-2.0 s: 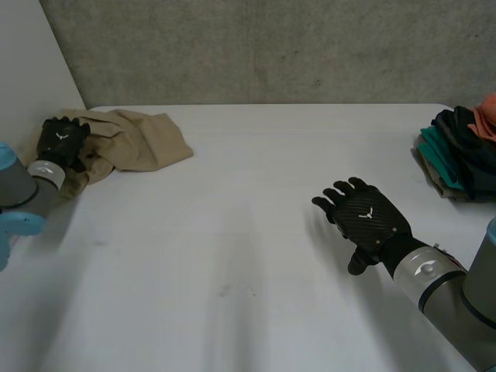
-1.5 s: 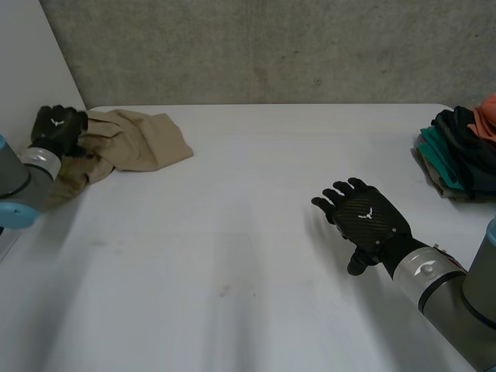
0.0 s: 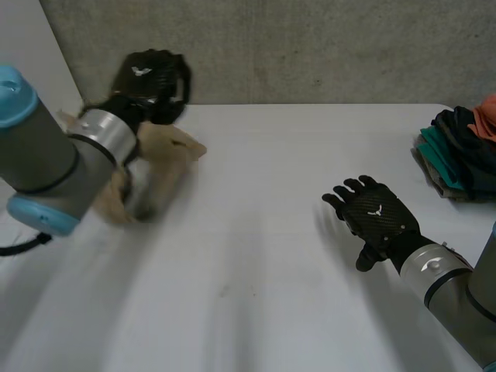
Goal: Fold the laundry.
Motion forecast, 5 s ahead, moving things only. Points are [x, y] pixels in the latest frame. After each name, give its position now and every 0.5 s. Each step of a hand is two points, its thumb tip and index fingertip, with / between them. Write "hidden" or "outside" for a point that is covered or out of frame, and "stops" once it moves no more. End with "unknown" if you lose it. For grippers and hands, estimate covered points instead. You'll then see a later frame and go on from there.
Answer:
khaki shorts: [132, 164] [136, 168] [169, 177] [246, 194] [283, 222] [288, 229] [292, 222] [294, 181] [279, 182] [306, 43] [262, 172]
left robot hand: [177, 112]/[184, 99] [139, 145]/[145, 114] [164, 163]/[172, 124] [284, 160]/[300, 127] [233, 142]/[256, 75] [184, 176]/[208, 124] [187, 185]/[199, 161] [161, 96]/[166, 83] [157, 121]/[157, 108] outside [178, 198]/[186, 167]
right robot hand: [362, 266]/[325, 197] [367, 263]/[332, 194] [378, 255]/[349, 185] [398, 240]/[380, 166] [403, 241]/[386, 162] [299, 298]/[278, 218] [283, 272]/[264, 226] [347, 167]/[332, 144] [391, 125]/[376, 110] outside [349, 199]/[333, 178]

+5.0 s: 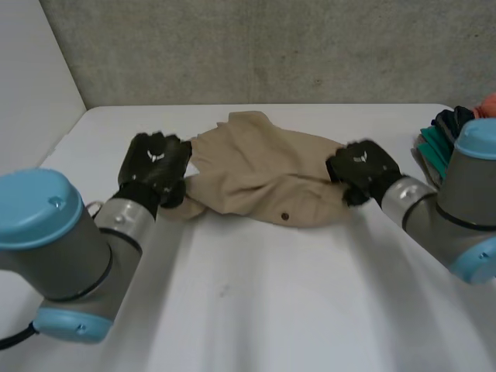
khaki shorts: [262, 172] [262, 176] [263, 188] [270, 229] [277, 167] [272, 89] [250, 180] [263, 275] [260, 267] stops
left robot hand: [178, 198]/[186, 167] [170, 183]/[177, 158] [161, 197]/[171, 173] [155, 302]/[179, 263] [177, 314]/[203, 275] outside [171, 250]/[188, 213] [174, 370]/[190, 356] [161, 220]/[184, 172] [161, 220]/[180, 183] [161, 220]/[175, 194]
right robot hand: [349, 199]/[333, 178] [342, 234]/[333, 196] [348, 263]/[339, 215] [393, 279]/[364, 245] [405, 304]/[370, 271] outside [333, 205]/[313, 176] [394, 339]/[360, 312] [384, 301]/[353, 267] stops

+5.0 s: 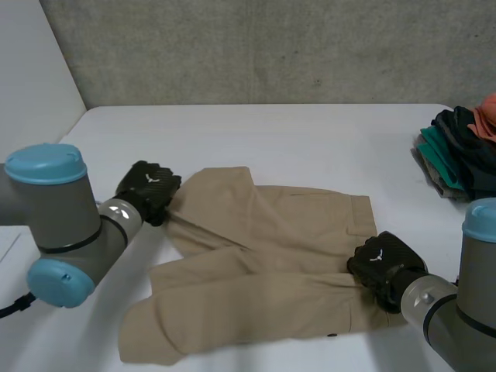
khaki shorts: [260, 267] [257, 267] [260, 253] [266, 227] [269, 224] [311, 225] [300, 223] [277, 222] [274, 223] [271, 224] [268, 223]
left robot hand: [161, 220]/[175, 194] [143, 263]/[164, 215] [161, 249]/[179, 206] [192, 184]/[209, 132] [199, 205]/[222, 138] [191, 202]/[211, 124] [205, 173]/[223, 88] [228, 163]/[245, 79] [254, 224]/[272, 157] [256, 207]/[290, 125] [257, 193]/[305, 100]
right robot hand: [382, 302]/[352, 269] [384, 300]/[353, 264] [384, 267]/[355, 229] [369, 208]/[348, 157] [367, 257]/[345, 204] [418, 227]/[396, 189] [374, 208]/[355, 149] [319, 207]/[302, 127] [319, 242]/[301, 175] [303, 265]/[279, 195] [290, 274]/[264, 208]

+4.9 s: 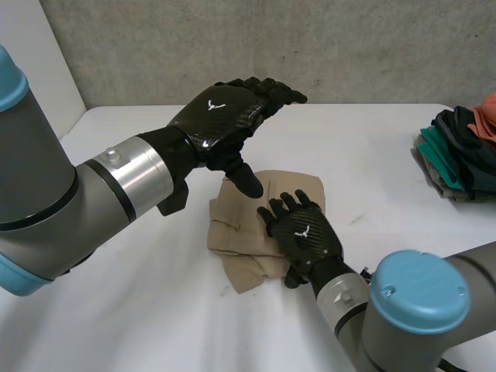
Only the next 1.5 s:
khaki shorts: [268, 225] [265, 215] [368, 58] [482, 111]
left robot hand: [257, 193]/[305, 99] [258, 195]/[305, 102] [254, 184]/[301, 86] [259, 191]/[308, 94]
right robot hand: [291, 283]/[261, 211] [290, 240]/[273, 198] [403, 39]/[403, 16] outside

